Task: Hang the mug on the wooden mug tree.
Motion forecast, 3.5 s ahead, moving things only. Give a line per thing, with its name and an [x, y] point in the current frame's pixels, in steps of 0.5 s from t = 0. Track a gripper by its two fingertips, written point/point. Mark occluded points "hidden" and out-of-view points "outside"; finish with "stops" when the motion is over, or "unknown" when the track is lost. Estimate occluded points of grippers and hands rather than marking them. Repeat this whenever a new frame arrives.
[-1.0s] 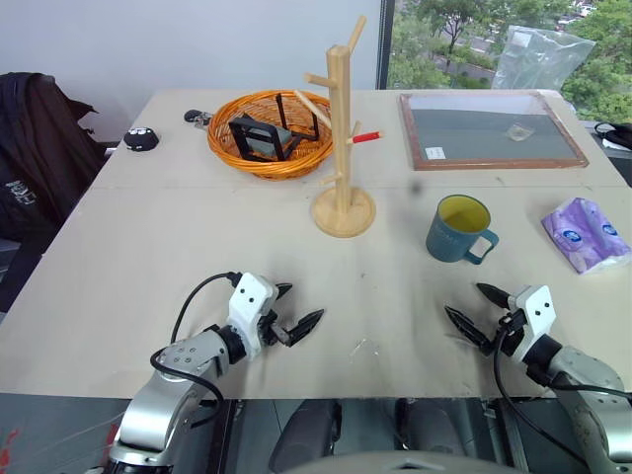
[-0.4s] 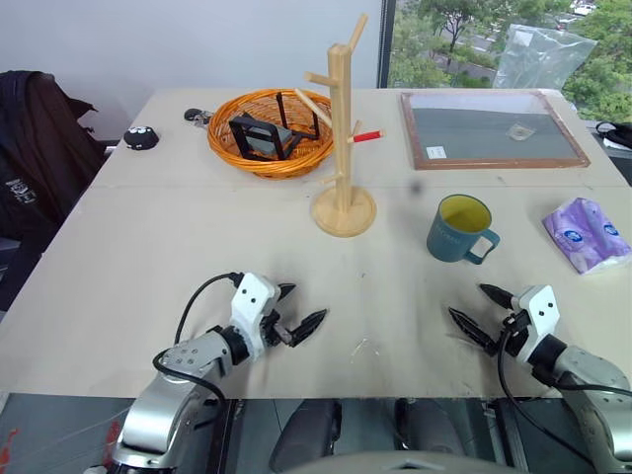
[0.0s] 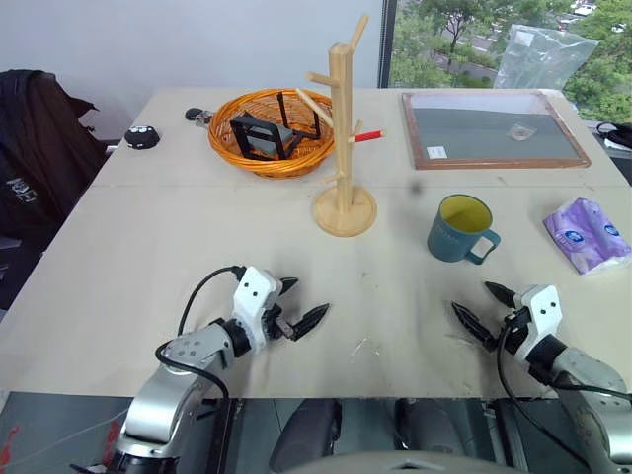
teal mug with yellow interior: [460, 229] [460, 229] [465, 230] [446, 225] [415, 158] [388, 148] [370, 158] [361, 155]
left gripper: [298, 279]/[330, 303] [337, 253]/[362, 288] [354, 241]/[379, 282] [349, 222]/[378, 262] [301, 187]/[346, 214] [292, 183]/[342, 207] stops
right gripper: [484, 281]/[451, 302] [518, 246]/[475, 251] [500, 238]/[488, 244] [476, 215]/[467, 226] [429, 123]/[428, 133] [395, 104]/[395, 115] [375, 110]/[376, 129] [360, 82]/[365, 139]

